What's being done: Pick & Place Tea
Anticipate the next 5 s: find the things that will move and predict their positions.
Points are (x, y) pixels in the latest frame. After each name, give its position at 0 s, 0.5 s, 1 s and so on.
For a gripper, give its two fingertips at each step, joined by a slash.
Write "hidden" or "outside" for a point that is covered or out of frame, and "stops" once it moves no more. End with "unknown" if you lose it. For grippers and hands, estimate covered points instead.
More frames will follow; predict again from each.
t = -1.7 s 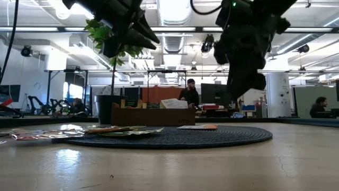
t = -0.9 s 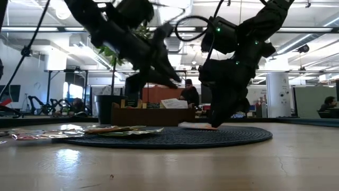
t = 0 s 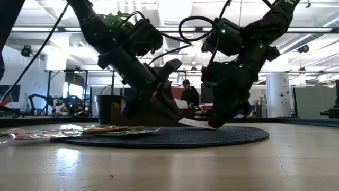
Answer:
white and orange tea packet: (198, 124) (197, 124) (194, 124) (187, 124) (181, 125) (181, 125) (181, 125) (180, 125) (177, 125) (183, 125) (185, 126)
round dark woven placemat: (160, 137) (159, 137) (158, 137) (158, 137) (158, 137) (158, 137) (158, 137) (155, 136) (153, 136) stops
green and yellow tea packet: (128, 132) (127, 132) (127, 132) (127, 132) (127, 132) (127, 132) (127, 132) (122, 132) (121, 132) (118, 132) (114, 133)
orange tea packet: (105, 129) (104, 129) (104, 129) (104, 129) (104, 129) (104, 129) (104, 129) (100, 129) (97, 129) (94, 129) (91, 130)
red foil tea packet: (43, 136) (43, 135) (42, 135) (42, 135) (42, 135) (42, 135) (42, 135) (39, 135) (36, 135) (32, 135) (26, 135)
robot's left gripper: (175, 118)/(178, 115) (179, 124)/(182, 121) (190, 118)/(193, 115) (194, 107)/(194, 107) (171, 66)/(171, 66) (167, 89)/(167, 89) (159, 115)/(159, 115) (159, 116)/(159, 116) (163, 113)/(163, 113) (163, 111)/(163, 111) (165, 120)/(165, 120)
robot's right gripper: (213, 128)/(215, 130) (211, 127)/(213, 130) (212, 128)/(214, 130) (203, 108)/(206, 111) (217, 60)/(218, 63) (210, 86)/(213, 91) (194, 124)/(196, 126) (188, 102)/(190, 105) (182, 126)/(184, 128) (191, 124)/(193, 126) (195, 127)/(197, 129)

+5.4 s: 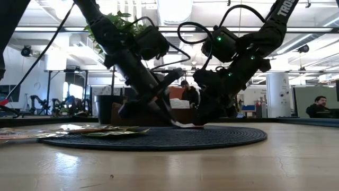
wooden tea box: (154, 116) (153, 116) (153, 116) (153, 116) (153, 116) (153, 116) (153, 116) (154, 116) (155, 113) (154, 109) (159, 109)
round dark woven placemat: (153, 138) (149, 138) (146, 139) (145, 139) (145, 139) (145, 139) (145, 139) (144, 139) (140, 138) stops
green and yellow tea packet: (115, 133) (110, 133) (107, 133) (106, 133) (106, 133) (106, 133) (106, 133) (104, 133) (100, 132) (95, 132) (96, 131)
orange tea packet: (92, 130) (87, 130) (84, 130) (83, 130) (83, 130) (83, 130) (83, 130) (82, 130) (80, 129) stops
red foil tea packet: (27, 135) (23, 135) (21, 135) (20, 135) (20, 135) (20, 135) (20, 135) (19, 134) stops
robot's left gripper: (173, 122)/(174, 122) (171, 124)/(178, 119) (172, 125)/(172, 125) (182, 95)/(182, 95) (169, 97)/(169, 97) (164, 112)/(168, 109) (165, 113)/(171, 109) (167, 119)/(173, 115) (166, 121)/(172, 117) (162, 130)/(169, 125) (173, 117)/(179, 112)
robot's right gripper: (195, 127)/(197, 129) (194, 127)/(197, 129) (192, 125)/(194, 127) (194, 91)/(196, 93) (220, 76)/(222, 80) (194, 109)/(199, 114) (193, 117)/(197, 121) (198, 129)/(202, 132) (194, 126)/(198, 130) stops

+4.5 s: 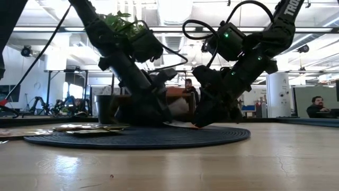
green tea packet: hidden hidden (159, 115) (158, 125) stops
wooden tea box: (154, 109) (159, 109) (169, 111) (180, 115) (181, 115) (181, 115) (181, 115) (178, 115) (176, 115) stops
robot's left gripper: (162, 130)/(169, 125) (173, 117)/(179, 112) (182, 98)/(188, 94) (179, 99)/(185, 95) (164, 83)/(169, 81) (143, 92)/(149, 90) (130, 87)/(136, 84) (120, 73)/(125, 69) stops
robot's right gripper: (193, 126)/(197, 129) (194, 126)/(197, 129) (194, 126)/(198, 130) (194, 125)/(198, 128) (199, 86)/(203, 90) (200, 83)/(206, 87) (180, 100)/(184, 102) (166, 112)/(168, 113) (154, 112)/(156, 114) (164, 104)/(166, 104) (196, 89)/(197, 89)

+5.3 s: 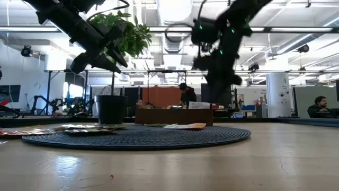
white and orange tea packet: (184, 126) (184, 126) (184, 126) (184, 126) (184, 126) (184, 126) (186, 126) (190, 126) (194, 126) stops
green tea packet: (158, 125) (158, 125) (158, 125) (158, 125) (158, 125) (158, 125) (161, 124) (164, 122) (164, 120) (161, 118) (158, 116)
round dark woven placemat: (136, 137) (136, 137) (136, 137) (136, 137) (136, 137) (136, 137) (140, 137) (149, 137) (159, 137) stops
green and yellow tea packet: (91, 131) (91, 131) (91, 131) (91, 131) (91, 131) (91, 131) (95, 131) (104, 131) (115, 132) stops
orange tea packet: (77, 128) (77, 128) (77, 128) (77, 128) (77, 128) (77, 128) (80, 128) (89, 129) (99, 129) stops
pale green foil tea packet: (74, 127) (74, 127) (74, 127) (74, 127) (74, 127) (74, 127) (76, 127) (79, 127) (83, 128) stops
robot's left gripper: (121, 71)/(126, 67) (122, 71)/(127, 67) (136, 71)/(140, 65) (148, 94)/(151, 88) (150, 111)/(155, 108) (146, 125)/(151, 123) (149, 121)/(154, 119) (155, 125)/(160, 124) stops
robot's right gripper: (209, 102)/(211, 103) (211, 114)/(213, 115) (203, 96)/(204, 97) (183, 88)/(189, 94) (174, 116)/(182, 121) (171, 118)/(179, 122) (174, 121)/(182, 125) (168, 120)/(175, 123) (167, 118)/(171, 120) (164, 115)/(167, 117) (158, 112)/(160, 113)

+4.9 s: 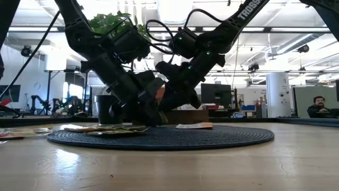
green tea packet: (158, 117) (154, 112) (165, 90) (166, 96) (166, 103) (167, 110) (171, 109) (171, 111) (171, 111) hidden hidden
robot's left gripper: (154, 127)/(159, 125) (154, 121)/(159, 119) (153, 95)/(157, 92) (150, 78)/(155, 73) (148, 78)/(153, 74) (146, 79)/(152, 75) (146, 80)/(151, 75) (145, 80)/(150, 76) (148, 83)/(153, 78) (186, 106)/(191, 101) (192, 129)/(198, 127)
robot's right gripper: (158, 112)/(159, 113) (161, 108)/(161, 108) (171, 89)/(171, 89) (177, 95)/(177, 95) (174, 100)/(174, 100) (173, 111)/(173, 111) (178, 110)/(178, 110) (176, 107)/(180, 109) (205, 98)/(206, 101) (207, 115)/(211, 118) (201, 123)/(205, 126)

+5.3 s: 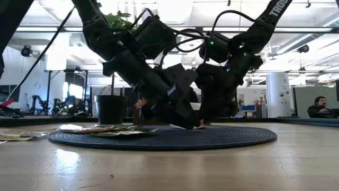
white and orange tea packet: (188, 124) (187, 123) (191, 118) (194, 114) (198, 109) (211, 62) (208, 41) (199, 33) (185, 29) (186, 30) (192, 31)
round dark woven placemat: (163, 137) (163, 137) (162, 138) (161, 140) (159, 141) (155, 142) stops
green and yellow tea packet: (124, 132) (127, 132) (138, 134) (150, 136) (162, 138) (156, 139) stops
orange tea packet: (99, 130) (101, 130) (111, 132) (121, 135) (131, 137) (123, 137) stops
pale green foil tea packet: (78, 129) (79, 129) (77, 131) (75, 134) (73, 136) (65, 137) stops
robot's left gripper: (190, 129)/(196, 127) (190, 129)/(196, 127) (190, 130)/(195, 128) (189, 130)/(194, 129) (181, 134)/(187, 132) (198, 51)/(203, 43) (196, 39)/(199, 30) (192, 35)/(194, 27) (191, 35)/(194, 28) (194, 32)/(194, 32) (200, 35)/(200, 35)
robot's right gripper: (199, 120)/(201, 123) (197, 121)/(199, 123) (191, 122)/(194, 126) (189, 119)/(190, 119) (204, 105)/(204, 106) (221, 63)/(222, 63) (221, 43)/(221, 43) (212, 37)/(212, 37) (193, 29)/(193, 29) (194, 30)/(195, 34) (204, 33)/(208, 43)

